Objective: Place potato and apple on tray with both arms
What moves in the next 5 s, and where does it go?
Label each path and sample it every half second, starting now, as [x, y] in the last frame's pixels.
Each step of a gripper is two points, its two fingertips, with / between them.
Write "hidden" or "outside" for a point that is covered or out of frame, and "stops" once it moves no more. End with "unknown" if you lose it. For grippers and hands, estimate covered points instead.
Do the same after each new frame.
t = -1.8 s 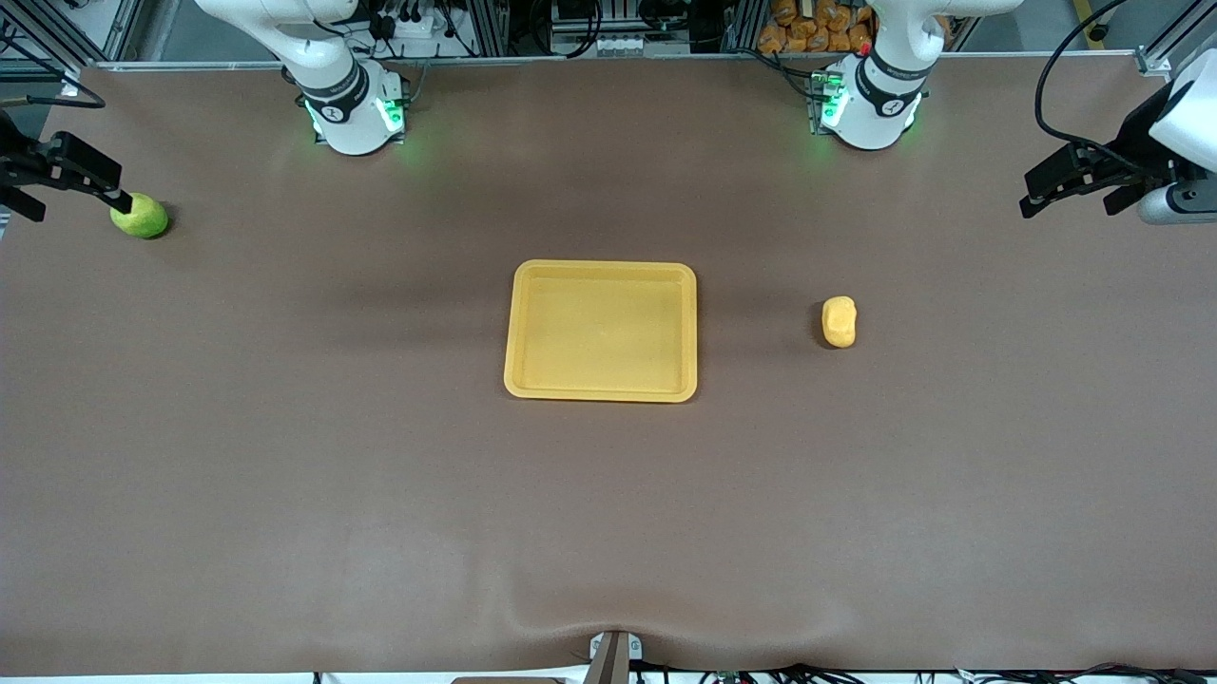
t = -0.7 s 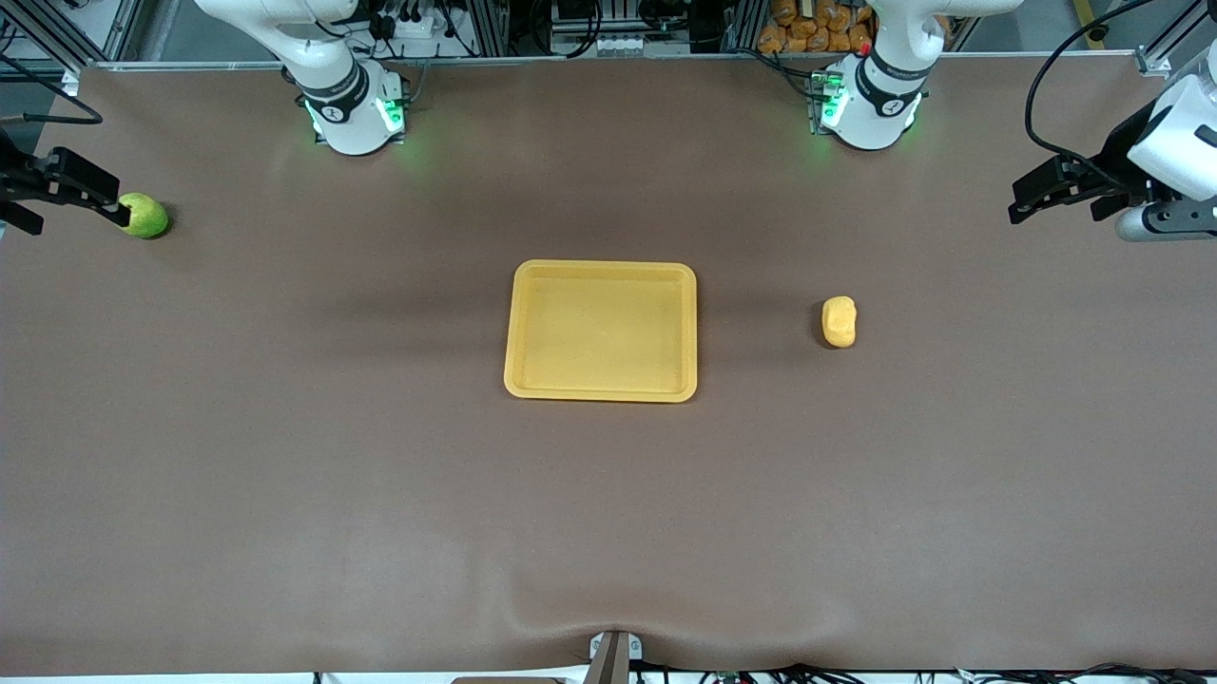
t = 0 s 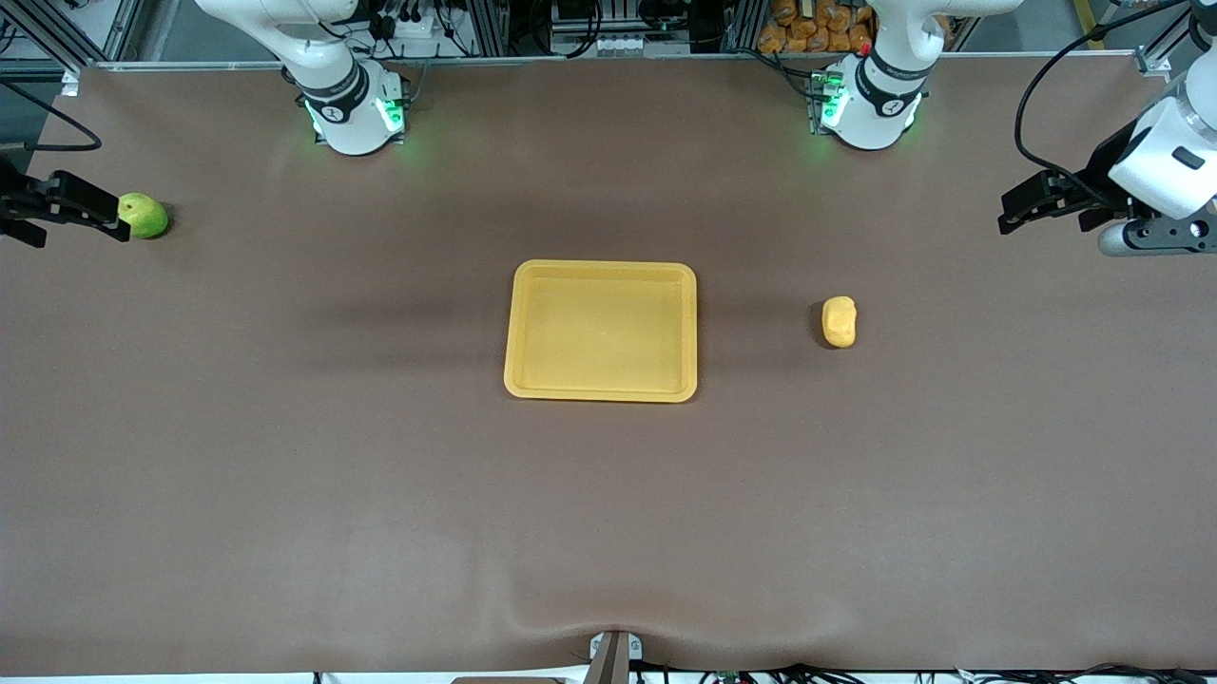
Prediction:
robot's left gripper: [1012, 231]/[1088, 227] [987, 255]/[1060, 253] [950, 286]/[1016, 284] [905, 307]/[967, 308] [877, 320]/[935, 322] [864, 324]/[918, 327] [848, 329]/[900, 333] [834, 324]/[883, 329] [829, 323]/[868, 327] [828, 322]/[863, 326] [828, 323]/[854, 326]
robot's right gripper: [48, 240]/[126, 234] [43, 246]/[119, 243] [38, 259]/[108, 260] [22, 258]/[91, 264] [17, 248]/[81, 259] [18, 248]/[75, 263] [9, 244]/[65, 261] [15, 241]/[67, 257] [22, 237]/[76, 250] [37, 233]/[88, 244] [60, 221]/[109, 228]

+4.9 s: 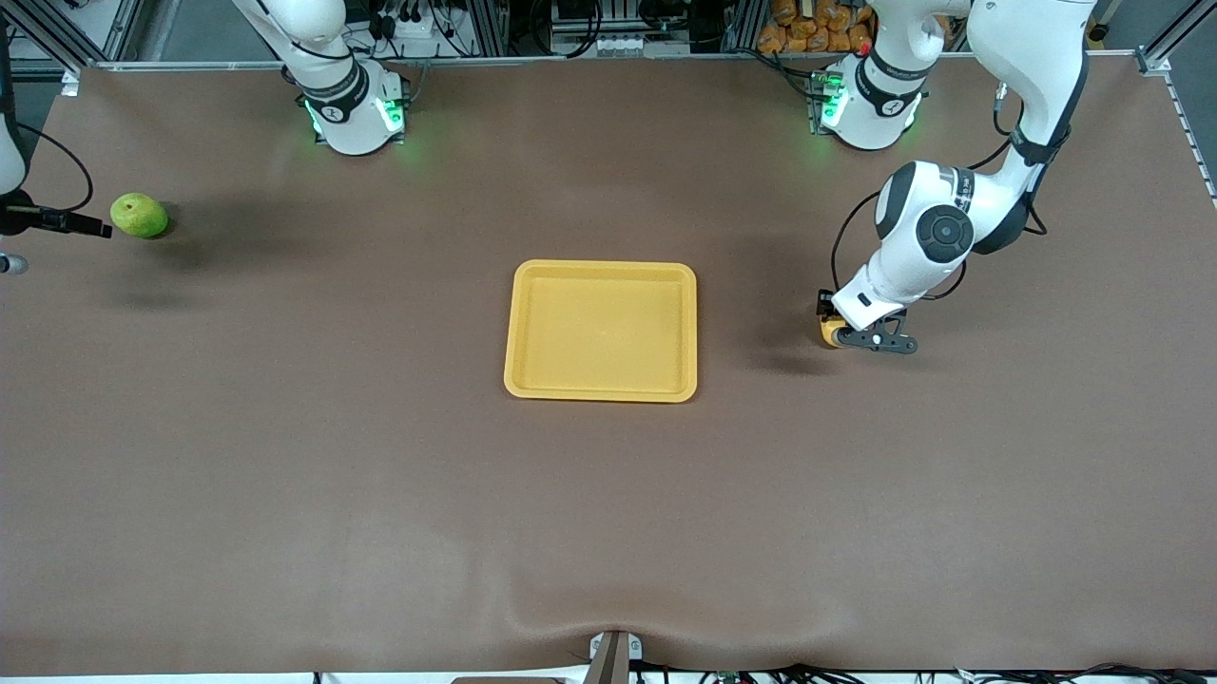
green apple: [139, 215] [139, 215] [139, 215] [139, 215] [139, 215] [140, 215] [141, 216] [141, 221] [132, 246] [131, 278] [160, 308]
yellow potato: [837, 321] [826, 322] [816, 323] [781, 323] [749, 323] hidden hidden [672, 331] stops
robot's left gripper: [828, 322]/[855, 326] [820, 324]/[847, 329] [810, 325]/[838, 330] [781, 321]/[809, 324] [719, 323]/[747, 323] [672, 327]/[700, 326] [659, 332]/[686, 333] [655, 333]/[682, 334] [653, 335]/[686, 337] [658, 346]/[709, 346] [747, 356]/[808, 344]
robot's right gripper: [56, 225]/[106, 232] [68, 215]/[116, 222] [86, 209]/[132, 215] [89, 204]/[134, 209] [107, 207]/[152, 212] [114, 208]/[157, 214] [125, 211]/[163, 215] [125, 217]/[163, 219] [114, 243]/[155, 244] [113, 274]/[156, 274] [137, 304]/[181, 305]

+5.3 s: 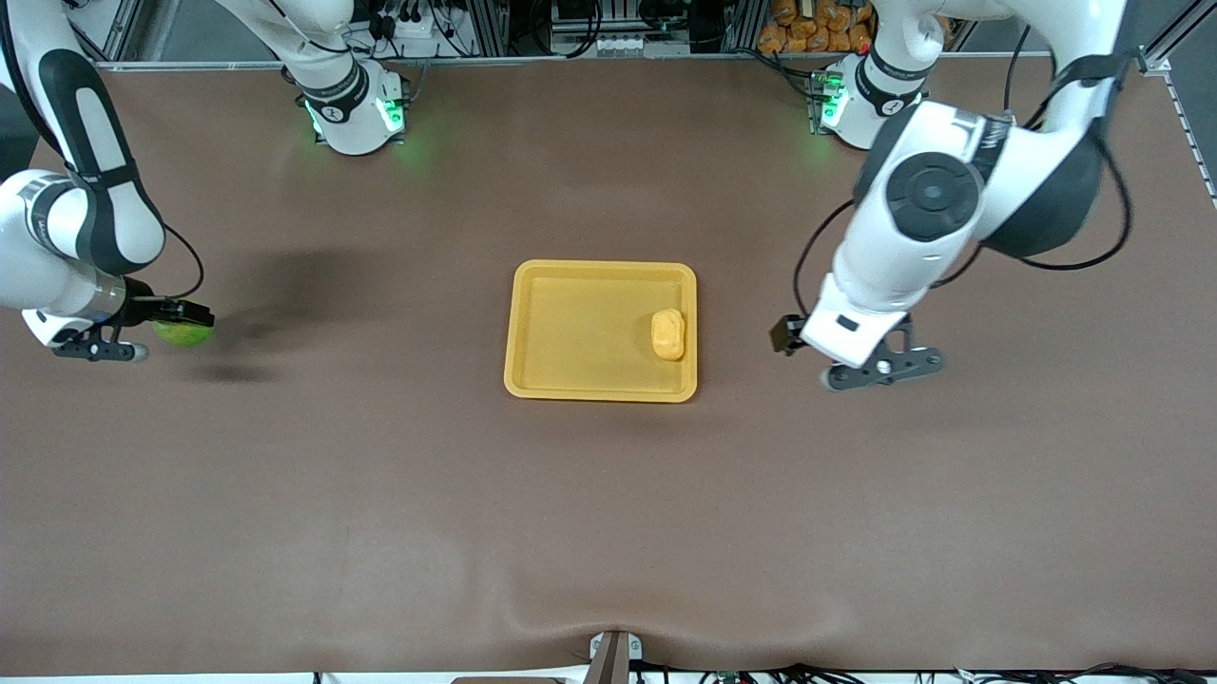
green apple: [183, 325] [245, 328] [308, 330] [379, 327] [475, 306] [541, 303] [558, 306] stops
robot's left gripper: [798, 352]/[863, 339] [881, 342]/[952, 333] [948, 292]/[1026, 287] [973, 249]/[1055, 244] [1017, 243]/[1102, 242] [1016, 212]/[1104, 213] [1023, 196]/[1113, 198] [1021, 200]/[1109, 201] stops
robot's right gripper: [165, 318]/[208, 321] [207, 331]/[249, 338] [271, 332]/[311, 345] [369, 316]/[408, 336] [466, 290]/[502, 314] [530, 288]/[563, 314] [547, 289]/[579, 314] [555, 292]/[586, 327] [546, 280]/[582, 318] [486, 320]/[523, 367] [359, 328]/[396, 379]

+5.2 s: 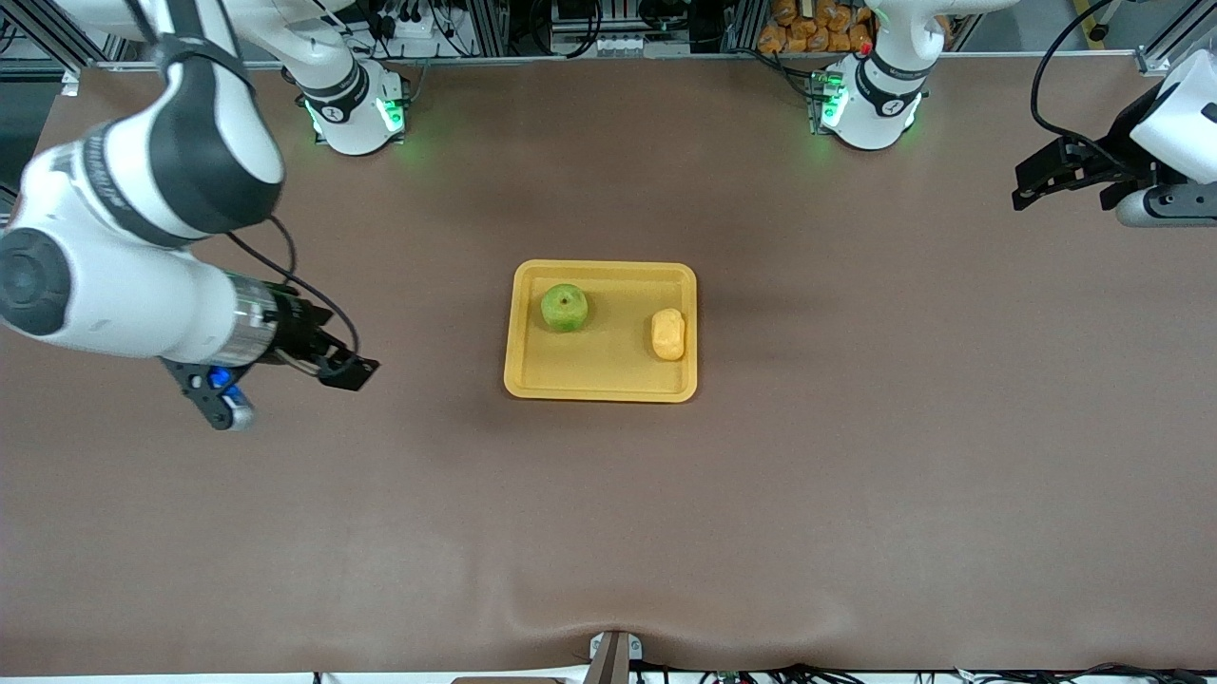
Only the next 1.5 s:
robot's right gripper: [329, 319]/[372, 366] [221, 292]/[280, 324] [108, 252]/[182, 264] [46, 235]/[126, 237]

